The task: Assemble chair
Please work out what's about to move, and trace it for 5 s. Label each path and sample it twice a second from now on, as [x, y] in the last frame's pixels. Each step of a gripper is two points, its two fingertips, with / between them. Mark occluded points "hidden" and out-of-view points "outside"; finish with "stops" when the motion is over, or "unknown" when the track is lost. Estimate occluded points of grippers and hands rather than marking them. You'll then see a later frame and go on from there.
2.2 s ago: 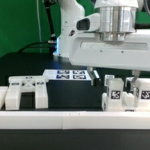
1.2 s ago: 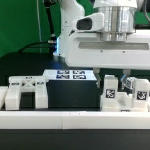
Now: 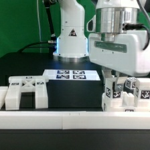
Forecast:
white chair leg: [113, 93] [113, 93] [110, 93] stops
white chair leg: [143, 93] [143, 94] [141, 95] stops
gripper: [110, 86]/[117, 89] [111, 86]/[113, 89] [110, 86]/[110, 89] [110, 78]/[116, 85] [110, 77]/[119, 82] [111, 75]/[127, 80] [110, 76]/[128, 80] [108, 76]/[129, 80] [101, 78]/[129, 80] [100, 78]/[129, 80] [100, 79]/[130, 81]

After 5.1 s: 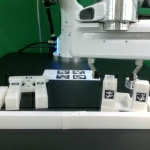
white chair seat: [124, 107] [124, 107] [124, 107] [124, 107] [124, 107] [124, 107] [124, 106] [120, 98] [116, 93] [112, 91] [106, 85]
white chair leg: [109, 93] [109, 93] [109, 93] [109, 93] [109, 93] [109, 93] [110, 92] [105, 82] [101, 78] [97, 82] [90, 84]
white chair leg: [141, 95] [141, 95] [141, 95] [141, 95] [141, 95] [141, 95] [141, 95] [137, 85] [133, 80] [129, 84] [121, 87]
gripper: [100, 78]/[129, 80] [94, 79]/[123, 81] [96, 80]/[124, 82] [96, 88]/[123, 90] [95, 98]/[121, 101] [98, 103]/[119, 106] [102, 103]/[115, 105] [97, 92]/[110, 93] [94, 89]/[108, 90] [94, 78]/[107, 79] [88, 73]/[101, 75]

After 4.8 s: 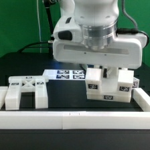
white chair seat: [109, 85] [101, 85] [96, 87] [99, 87] [94, 86] [90, 85] stops
white chair leg: [94, 81] [84, 89] [78, 98] [80, 99] [77, 100] [74, 100] stops
white chair leg: [125, 83] [114, 92] [106, 101] [106, 104] [103, 104] [100, 104] stops
gripper: [90, 75]/[103, 76] [83, 75]/[96, 77] [77, 75]/[91, 78] [70, 75]/[94, 80] [61, 78]/[85, 83] [57, 80]/[81, 85] [58, 84]/[84, 88] [53, 74]/[80, 77] [49, 76]/[77, 76] [29, 75]/[57, 74] [28, 76]/[55, 74]

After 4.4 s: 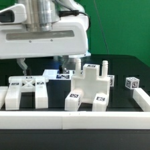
white chair seat: [90, 85] [90, 85] [90, 85] [90, 85] [90, 85] [91, 85] [97, 85] [102, 85] stops
white chair leg: [74, 100] [74, 100] [74, 100] [74, 100] [74, 100] [75, 100] [79, 99] [83, 98] stops
white chair leg: [100, 104] [100, 104] [100, 104] [100, 104] [100, 104] [101, 104] [104, 104] [106, 104] stops
gripper: [31, 75]/[59, 73] [29, 76]/[57, 74] [26, 78]/[51, 76] [24, 80]/[49, 78] [19, 81]/[45, 79] [24, 86]/[49, 83] [35, 88]/[59, 85] [33, 88]/[58, 85] [31, 88]/[56, 85] [30, 93]/[55, 91] [30, 97]/[54, 95]

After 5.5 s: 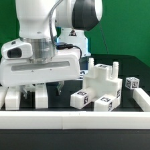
white chair backrest: [27, 91] [29, 89] [31, 86] [33, 83] [37, 70] [38, 68] [46, 62] [51, 61] [62, 57] [75, 52] [87, 48]
gripper: [30, 98]/[54, 95] [37, 97]/[48, 96] [37, 97]/[48, 96] [41, 87]/[52, 86] [45, 73]/[56, 72] [45, 74]/[57, 73] [53, 67]/[64, 67] [57, 66]/[68, 66] [66, 58]/[77, 58] [91, 51]/[102, 51] [90, 53]/[101, 53]

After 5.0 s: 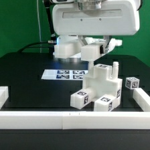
white chair seat: [102, 85] [102, 85] [102, 85] [102, 85] [102, 85] [102, 85] [101, 85] [100, 84] [97, 85] [96, 85] [96, 85]
white chair leg: [83, 98] [83, 98] [83, 98] [83, 98] [83, 98] [83, 98] [82, 98] [81, 97] [78, 98] [76, 99] [76, 97]
white chair leg: [106, 104] [106, 104] [106, 104] [106, 104] [106, 104] [106, 104] [105, 104] [103, 103] [101, 104] [100, 104] [100, 102]
white chair backrest: [87, 48] [94, 49] [100, 51] [101, 52] [102, 53] [103, 54] [104, 57] [103, 61] [100, 64] [98, 65] [98, 71]
gripper: [90, 53]/[101, 53] [91, 55]/[101, 56] [99, 56]/[109, 57] [101, 57]/[112, 58] [103, 58]/[114, 58] [105, 59]/[116, 59] [106, 60]/[118, 61] [105, 64]/[116, 65] [101, 69]/[112, 70] [100, 69]/[112, 71] [98, 69]/[113, 71]

